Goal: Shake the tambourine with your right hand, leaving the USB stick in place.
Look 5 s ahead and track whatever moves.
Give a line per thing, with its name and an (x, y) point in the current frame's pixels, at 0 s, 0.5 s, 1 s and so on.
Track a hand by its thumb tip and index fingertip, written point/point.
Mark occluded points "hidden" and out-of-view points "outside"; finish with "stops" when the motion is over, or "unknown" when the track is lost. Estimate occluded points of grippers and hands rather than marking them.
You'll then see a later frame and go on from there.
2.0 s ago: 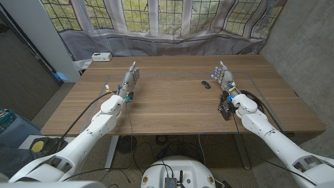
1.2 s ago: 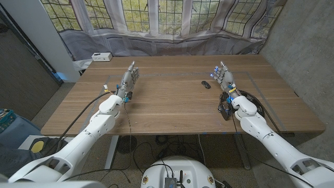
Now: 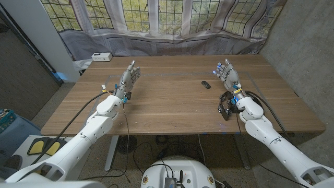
left robot hand: (134, 61)/(139, 67) (134, 60)/(138, 66) (133, 59)/(139, 65) (133, 59)/(139, 64) (134, 58)/(140, 64) (135, 57)/(141, 64) (136, 57)/(142, 63) (137, 56)/(143, 63) stops
right robot hand: (226, 60)/(219, 64) (229, 59)/(221, 64) (232, 59)/(224, 63) (236, 59)/(228, 63) (239, 60)/(231, 63) (243, 62)/(235, 64) (247, 63)/(239, 66) (252, 65)/(242, 68) (257, 67)/(246, 69) (261, 70)/(249, 71) (264, 72)/(253, 73)

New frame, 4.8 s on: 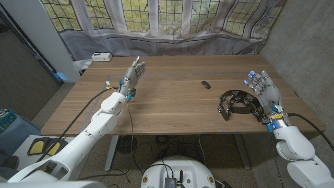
right robot hand: (263, 71)/(252, 72) (265, 74)/(255, 74) (267, 77)/(258, 76) (264, 82)/(260, 78) (259, 86)/(261, 79) (254, 89)/(260, 79) (249, 92)/(259, 79) (247, 94)/(256, 79) (243, 97)/(253, 80) (241, 99)/(247, 83) (238, 102)/(243, 85)

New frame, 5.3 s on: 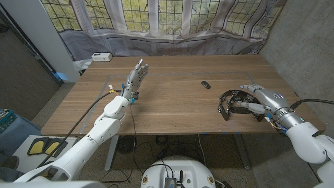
right robot hand: (237, 103)/(241, 86) (235, 104)/(239, 89) (234, 106)/(236, 91) (235, 108)/(236, 94) (237, 110)/(235, 97) (237, 112)/(234, 99) (237, 113)/(235, 101) (238, 114)/(236, 102) (239, 114)/(236, 104) stops

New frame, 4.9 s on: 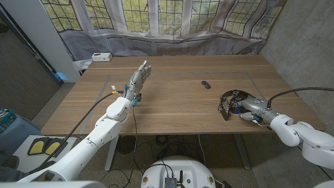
black half-moon tambourine: (241, 104) (241, 103) (241, 101) (243, 99) (244, 96) (244, 91) (243, 86) (241, 82) (237, 79) (233, 76) (241, 69)
right robot hand: (240, 114)/(236, 107) (240, 112)/(236, 105) (240, 111)/(236, 104) (241, 110)/(236, 104) (241, 106)/(235, 101) (240, 102)/(235, 97) (238, 97)/(235, 93) (236, 93)/(233, 89) (231, 90)/(230, 85) (227, 85)/(226, 81) (234, 76)/(234, 72)

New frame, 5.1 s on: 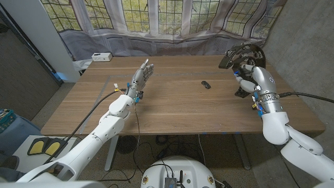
black half-moon tambourine: (243, 68) (261, 63) (268, 68) (272, 77) (271, 79) (263, 76) (249, 70) (234, 68) (219, 75) (217, 77) (222, 72)
right robot hand: (235, 74)/(236, 70) (252, 67)/(255, 63) (262, 66)/(266, 62) (269, 72)/(272, 71) (271, 74)/(272, 72) (262, 73)/(262, 70) (246, 69)/(245, 64) (229, 71)/(227, 64) (215, 81)/(212, 74) (211, 84)/(209, 78) (216, 79)/(215, 72)

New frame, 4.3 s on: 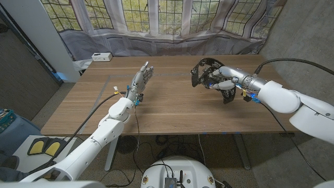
black half-moon tambourine: (214, 79) (220, 74) (225, 69) (230, 64) (248, 65) (266, 66) (266, 66) (267, 66) (262, 64) (246, 61) (227, 65)
right robot hand: (209, 87)/(207, 81) (214, 81)/(213, 75) (219, 75)/(218, 68) (224, 69)/(223, 62) (243, 67)/(244, 61) (262, 65)/(265, 60) (264, 66)/(266, 60) (265, 66)/(267, 60) (259, 64)/(261, 57) (241, 62)/(241, 54) (221, 69)/(221, 62)

